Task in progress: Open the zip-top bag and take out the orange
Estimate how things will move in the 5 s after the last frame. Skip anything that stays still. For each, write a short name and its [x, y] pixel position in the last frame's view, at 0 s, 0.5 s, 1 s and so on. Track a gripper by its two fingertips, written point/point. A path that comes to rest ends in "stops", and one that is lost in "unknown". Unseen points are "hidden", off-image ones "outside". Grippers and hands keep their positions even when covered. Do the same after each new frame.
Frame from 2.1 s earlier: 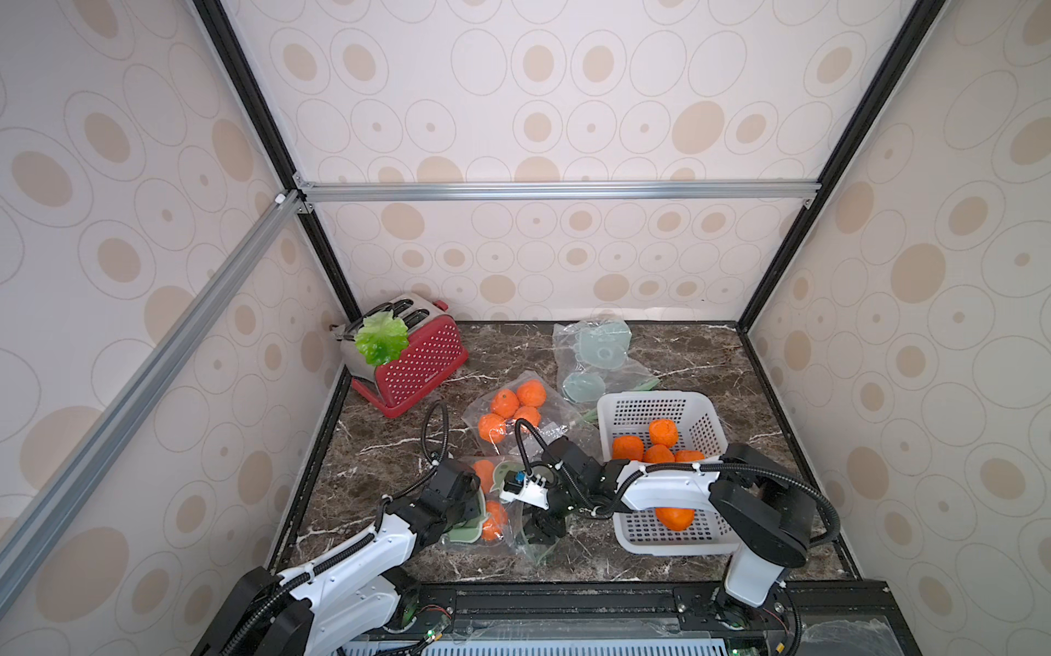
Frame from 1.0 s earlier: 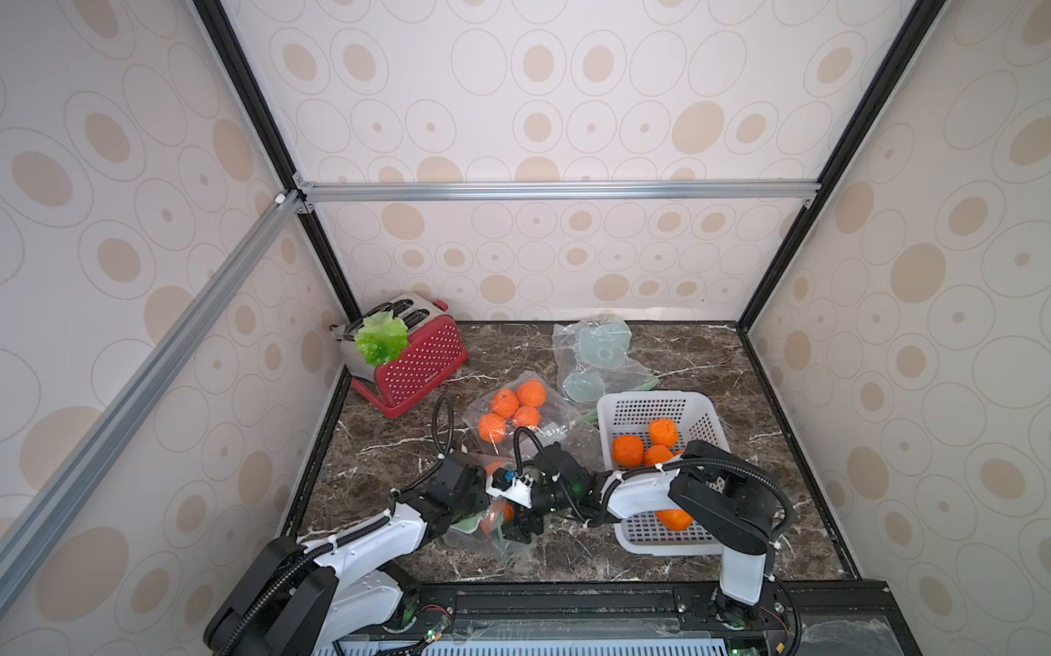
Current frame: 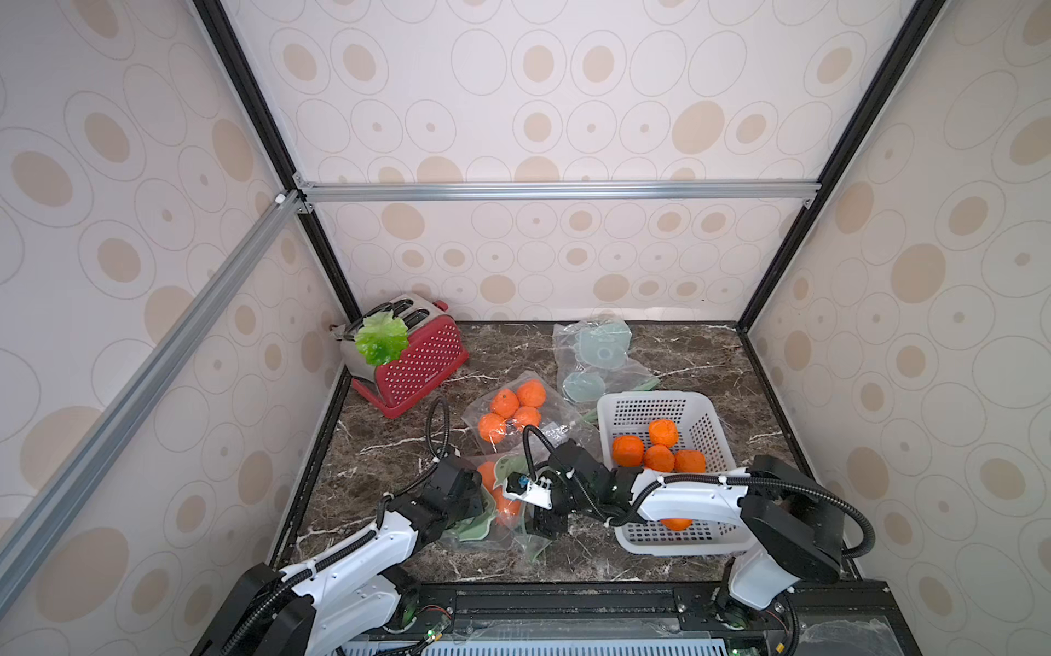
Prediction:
orange: [507, 502] [505, 503] [503, 504] [501, 506] [501, 510] [503, 511] [536, 494] [597, 447] [625, 417] [625, 421] [624, 433]
robot's right gripper: [515, 528]/[518, 492] [523, 509]/[528, 482] [533, 486]/[536, 474] [511, 510]/[515, 485] [496, 528]/[497, 490] [493, 530]/[494, 502] [523, 517]/[527, 486] [574, 474]/[589, 447] [622, 410]/[647, 403] [612, 421]/[635, 415] [613, 434]/[638, 428]

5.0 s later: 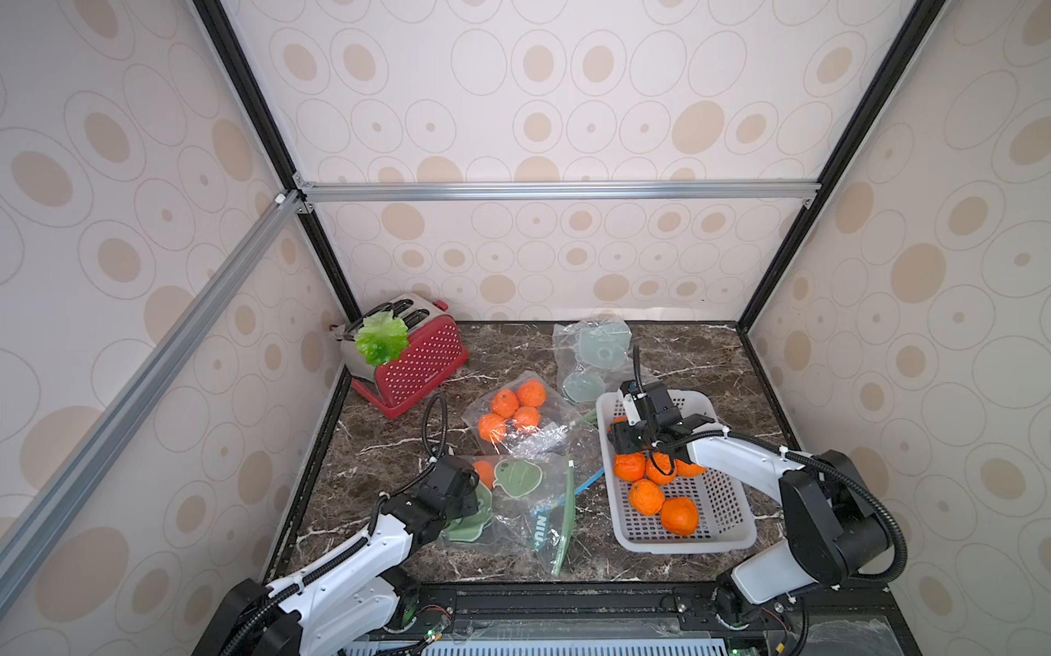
zip-top bag with green print: [509, 505] [509, 505] [509, 505] [506, 504] [501, 505] [507, 499] [512, 495] [516, 495] [510, 491] [505, 486] [502, 484]
orange: [483, 476] [483, 476] [483, 476] [480, 474] [476, 474] [492, 468] [502, 464] [502, 462] [516, 464] [547, 473] [578, 468]
robot's left gripper: [463, 493]/[464, 493] [463, 493]/[464, 493] [463, 493]/[464, 493] [459, 494]/[459, 494] [459, 494]/[460, 494] [479, 490]/[479, 490] [500, 494]/[500, 494] [510, 499]/[511, 499] [489, 491]/[489, 491] [454, 485]/[454, 485] [440, 485]/[440, 485]
robot's right gripper: [614, 434]/[638, 428] [618, 418]/[642, 412] [566, 492]/[572, 483] [568, 507]/[571, 502] [543, 505]/[547, 494] [510, 508]/[518, 487] [508, 489]/[525, 461] [502, 480]/[522, 451] [511, 477]/[524, 457] [541, 489]/[551, 464] [566, 489]/[578, 464]

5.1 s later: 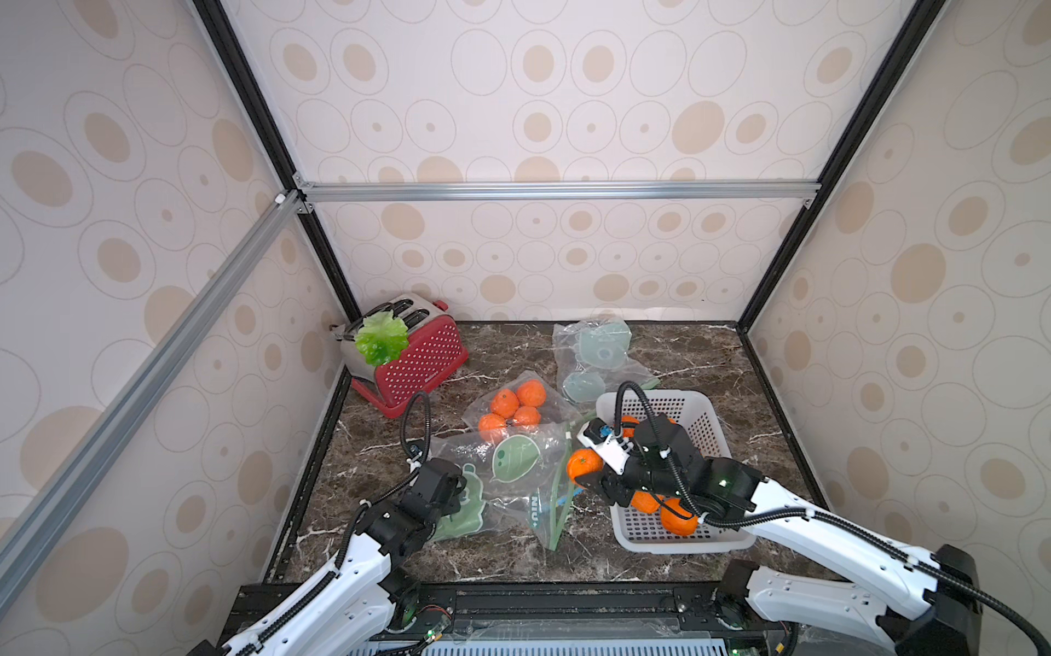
zip-top bag with green print: [501, 484] [499, 487] [499, 487] [499, 487] [499, 488] [503, 489] [458, 478] [444, 485] [425, 487] [414, 486] [407, 485]
orange: [585, 466] [660, 418] [660, 429] [648, 428] [644, 428] hidden [644, 430] hidden hidden hidden hidden
robot's left gripper: [438, 485]/[439, 485] [436, 484]/[437, 484] [436, 483]/[437, 483] [436, 483]/[437, 483] [431, 479]/[431, 479] [443, 461]/[443, 461] [376, 453]/[397, 445] [409, 429]/[450, 421] [533, 463]/[559, 469] [516, 501]/[542, 502] [520, 504]/[543, 502]
robot's right gripper: [576, 477]/[591, 452] [660, 415]/[688, 410] [680, 418]/[707, 416] [669, 421]/[696, 421] [663, 407]/[699, 409] [576, 424]/[601, 410] [568, 408]/[593, 395] [553, 427]/[574, 413] [575, 430]/[600, 416] [589, 424]/[616, 411] [590, 428]/[616, 414]

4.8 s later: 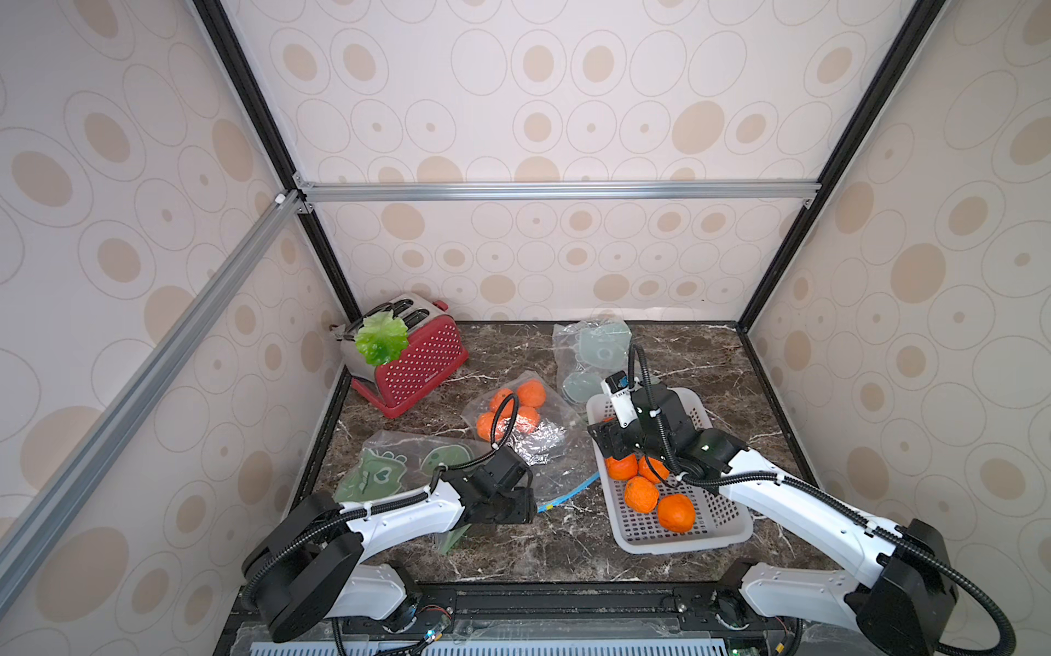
zip-top bag with green print: [407, 485] [407, 485] [406, 485] [398, 492] [392, 495] [387, 495] [384, 495] stops
robot's left gripper: [509, 512]/[535, 510] [537, 495]/[545, 494] [526, 475]/[527, 475] [512, 452]/[512, 452] [510, 439]/[510, 439] [504, 444]/[504, 444] [461, 423]/[496, 424] [465, 418]/[493, 445] [492, 426]/[497, 432] [497, 433]/[497, 434] [501, 439]/[501, 440]
robot's right gripper: [589, 427]/[616, 413] [590, 430]/[617, 416] [578, 440]/[598, 421] [553, 475]/[557, 438] [527, 482]/[526, 451] [522, 450]/[522, 443] [508, 410]/[508, 410] [506, 414]/[506, 414] [505, 420]/[505, 420] [519, 453]/[518, 422] [506, 436]/[505, 417]

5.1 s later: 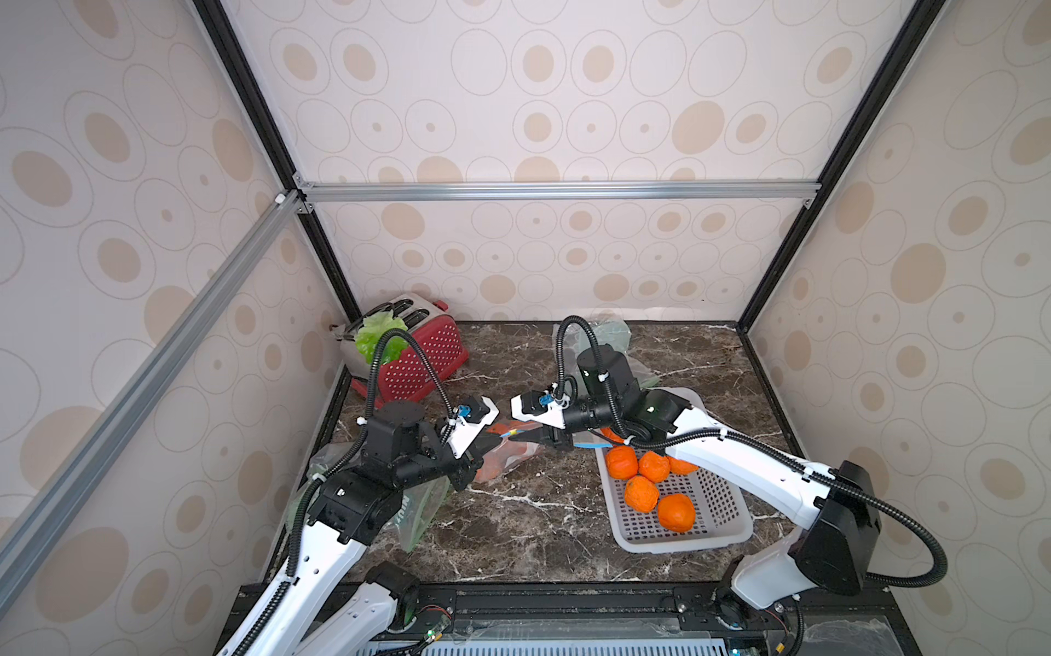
clear zip-top bag with blue zipper: [517, 444] [517, 446] [516, 446] [514, 447] [511, 450] [513, 452] [515, 454] [520, 456] [521, 474] stops
robot's left gripper: [501, 440]/[501, 440] [501, 441]/[501, 442] [497, 440]/[497, 440] [484, 433]/[484, 433] [469, 433]/[470, 433] [462, 437]/[463, 437] [461, 438]/[461, 439] [445, 428]/[479, 454] [507, 444]/[524, 469] [529, 464]/[540, 484] [527, 472]/[537, 488]
robot's right gripper: [507, 436]/[505, 418] [507, 434]/[507, 431] [512, 436]/[511, 433] [538, 433]/[538, 430] [557, 429]/[557, 426] [576, 433]/[576, 430] [584, 434]/[584, 431] [589, 440]/[589, 437] [590, 467]/[590, 464] stops

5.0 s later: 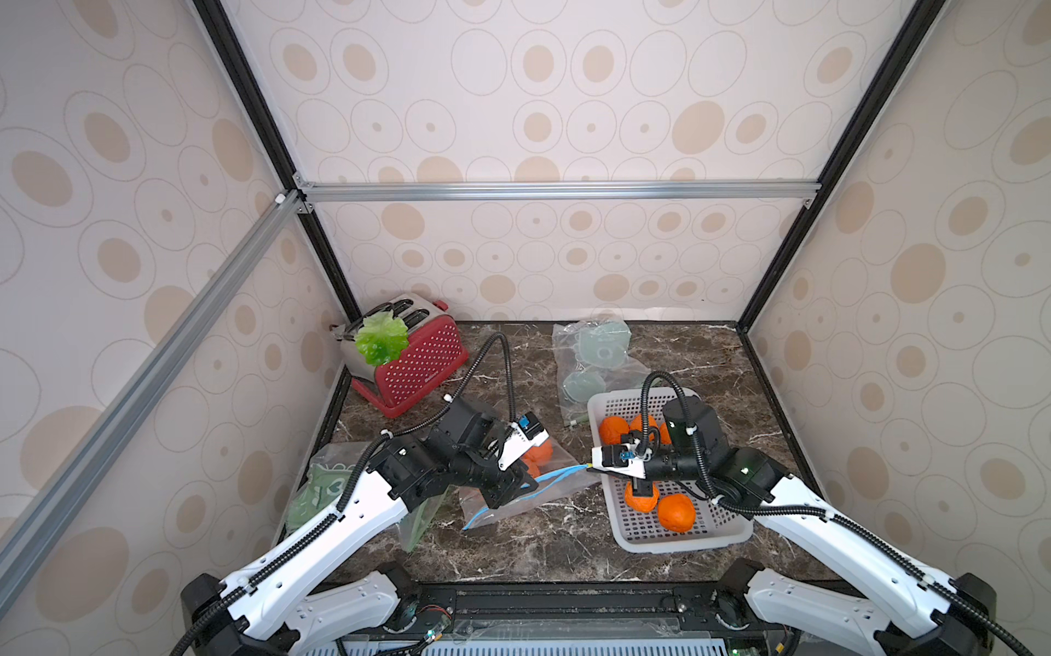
clear zip-top bag with blue zipper: [519, 477] [512, 446] [493, 413] [515, 442] [518, 453] [512, 460] [515, 465] stops
robot's left gripper: [527, 473]/[537, 488] [512, 440]/[512, 441] [485, 360]/[485, 360] [531, 429]/[532, 429] [547, 431]/[548, 431] [545, 436]/[567, 445] [459, 420]/[493, 416] [477, 435]/[508, 431] [501, 433]/[506, 433] [507, 422]/[507, 421] [507, 426]/[507, 426]
robot's right gripper: [586, 467]/[586, 465] [585, 471]/[589, 436] [581, 441]/[593, 409] [572, 425]/[577, 418] [549, 436]/[552, 432] [539, 464]/[547, 455] [551, 477]/[559, 466] [556, 481]/[564, 468] [558, 483]/[567, 470] [557, 486]/[568, 469] [549, 487]/[560, 469]

